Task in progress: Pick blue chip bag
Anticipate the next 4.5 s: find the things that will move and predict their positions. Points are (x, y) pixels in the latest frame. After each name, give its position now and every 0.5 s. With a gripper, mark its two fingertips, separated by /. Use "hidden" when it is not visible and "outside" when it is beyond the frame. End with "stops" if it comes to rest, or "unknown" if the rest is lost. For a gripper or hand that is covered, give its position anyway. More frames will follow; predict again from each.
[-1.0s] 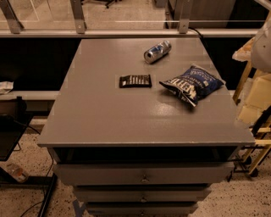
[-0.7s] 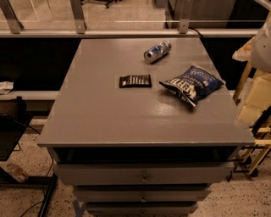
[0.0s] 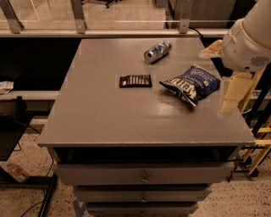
blue chip bag: (193, 85) (193, 85) (193, 85) (193, 85) (193, 85) (193, 85) (193, 85) (193, 85) (193, 83) (198, 77)
robot gripper with yellow fingers: (200, 56)/(224, 116) (187, 59)/(216, 113) (174, 63)/(208, 111) (165, 65)/(202, 109) (171, 63)/(211, 104) (178, 62)/(222, 100) (181, 67)/(218, 97) (184, 73)/(208, 93) (191, 77)/(199, 84) (198, 68)/(204, 75)

